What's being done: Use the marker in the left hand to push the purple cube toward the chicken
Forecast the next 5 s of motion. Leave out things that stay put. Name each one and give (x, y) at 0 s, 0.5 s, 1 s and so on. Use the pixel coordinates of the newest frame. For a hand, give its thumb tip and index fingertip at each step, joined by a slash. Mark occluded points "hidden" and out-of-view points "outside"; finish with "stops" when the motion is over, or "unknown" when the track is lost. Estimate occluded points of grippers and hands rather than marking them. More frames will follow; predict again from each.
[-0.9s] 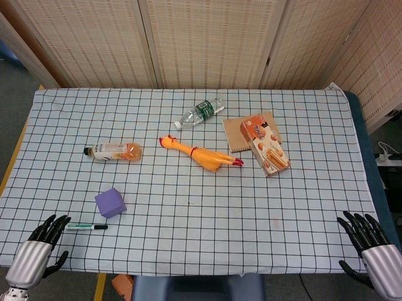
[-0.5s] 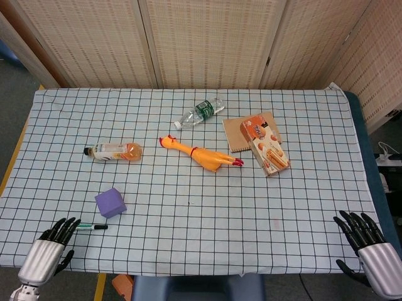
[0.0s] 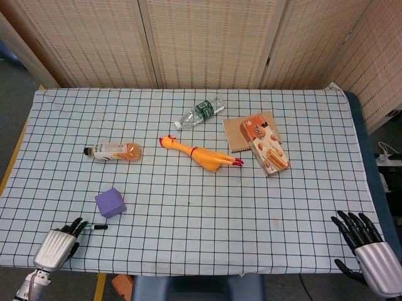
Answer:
green and white marker with black cap: (87, 226) (87, 226) (87, 226) (85, 226) (82, 223) (63, 217) (80, 212) (87, 205) (101, 198) (117, 192) (131, 187)
purple cube: (111, 203) (111, 203) (111, 203) (111, 203) (111, 203) (111, 203) (112, 202) (119, 197) (132, 192) (147, 187) (159, 182)
left robot hand: (78, 243)/(87, 222) (80, 233)/(85, 219) (81, 230)/(85, 218) (81, 228)/(84, 217) (77, 226)/(80, 215) (58, 221)/(59, 210) (74, 216)/(76, 205) (84, 208)/(86, 197) (97, 201)/(99, 190) (113, 195)/(116, 184) (126, 190)/(130, 180)
right robot hand: (335, 260)/(332, 218) (335, 260)/(331, 217) (336, 259)/(333, 216) (337, 258)/(334, 216) (336, 258)/(333, 216) (334, 260)/(330, 217) (337, 258)/(334, 216) (340, 256)/(337, 213) (342, 254)/(340, 211) (344, 253)/(344, 209) (347, 250)/(348, 207)

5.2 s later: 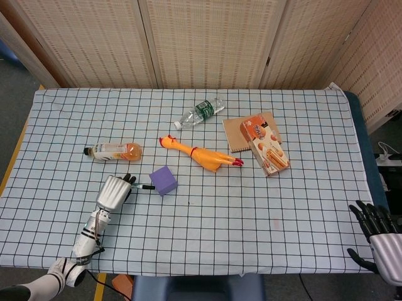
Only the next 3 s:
green and white marker with black cap: (136, 186) (146, 182) (150, 177) (159, 175) (163, 178) (131, 199) (108, 220)
purple cube: (163, 181) (172, 175) (176, 169) (182, 166) stops
left robot hand: (131, 189)/(134, 178) (141, 185)/(146, 173) (145, 180)/(149, 168) (155, 177)/(159, 166) (159, 181)/(163, 170) (126, 202)/(130, 191) (103, 223)/(107, 212)
right robot hand: (349, 250)/(350, 206) (353, 248)/(356, 203) (355, 246)/(359, 201) (357, 245)/(362, 201) (358, 246)/(363, 202) (352, 251)/(354, 206) (341, 255)/(340, 211)

